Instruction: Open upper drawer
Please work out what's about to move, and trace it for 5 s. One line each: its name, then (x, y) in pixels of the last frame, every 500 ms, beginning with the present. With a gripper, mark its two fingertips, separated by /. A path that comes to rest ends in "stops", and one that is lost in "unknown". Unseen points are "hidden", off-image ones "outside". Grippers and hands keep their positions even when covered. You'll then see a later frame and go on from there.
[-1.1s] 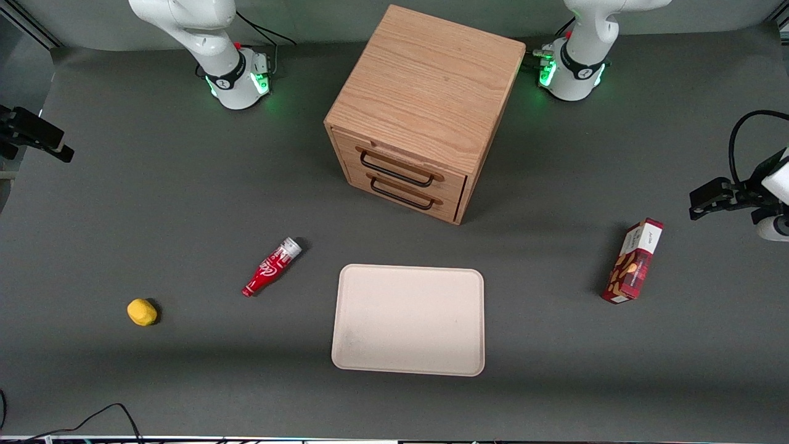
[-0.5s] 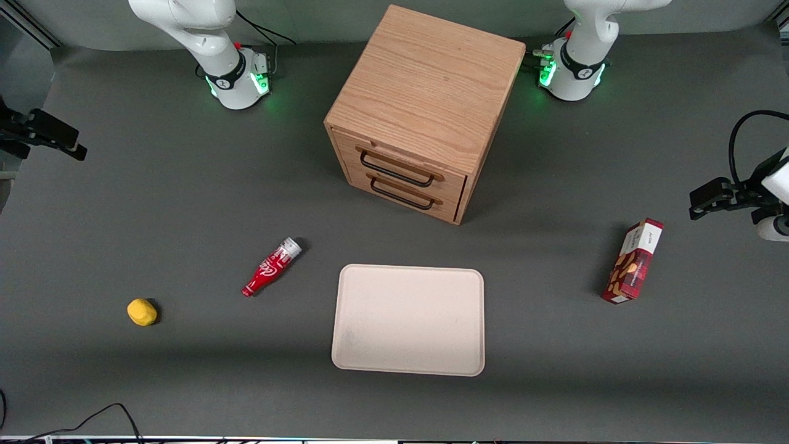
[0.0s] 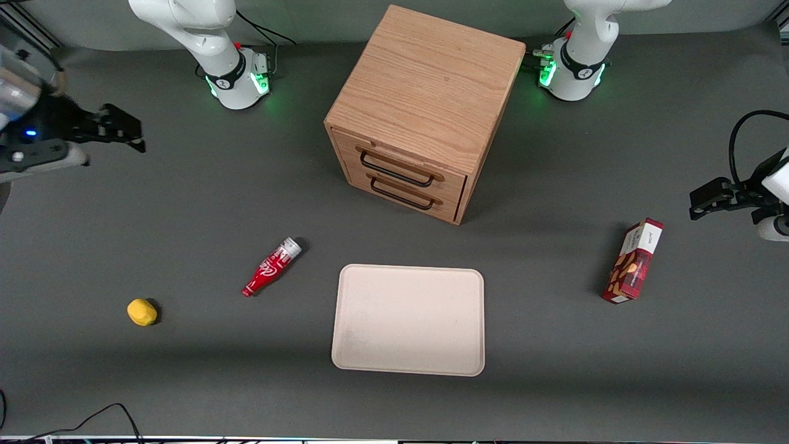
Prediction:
wooden upper drawer with black handle: (423, 110) (423, 110) (423, 110) (423, 110) (423, 110) (423, 110) (423, 110) (419, 118) (406, 147) (399, 159) (399, 159)
gripper: (92, 162)/(144, 149) (195, 168)/(237, 143) (288, 176)/(322, 143) (344, 187)/(373, 153) (368, 208)/(394, 176) (375, 207)/(399, 175) (376, 204)/(401, 172) (370, 210)/(393, 177) (337, 246)/(363, 213) (322, 269)/(350, 236) (329, 268)/(356, 235)

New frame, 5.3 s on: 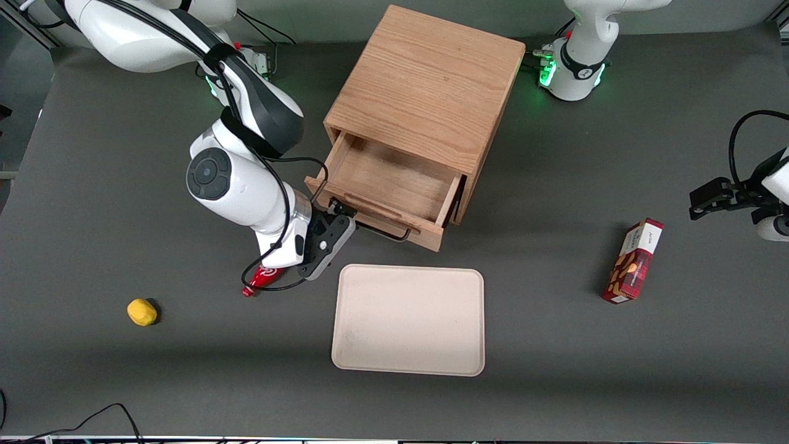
wooden upper drawer with black handle: (399, 159) (399, 159) (399, 159) (398, 163) (395, 170) (386, 187) (381, 198) stops
gripper: (330, 263)/(356, 230) (344, 249)/(369, 216) (348, 250)/(373, 217) (343, 260)/(368, 228) (334, 270)/(359, 237) (316, 289)/(343, 257) (306, 304)/(334, 272) (303, 301)/(332, 270) (252, 276)/(292, 250) (75, 222)/(130, 212) (15, 176)/(69, 179)

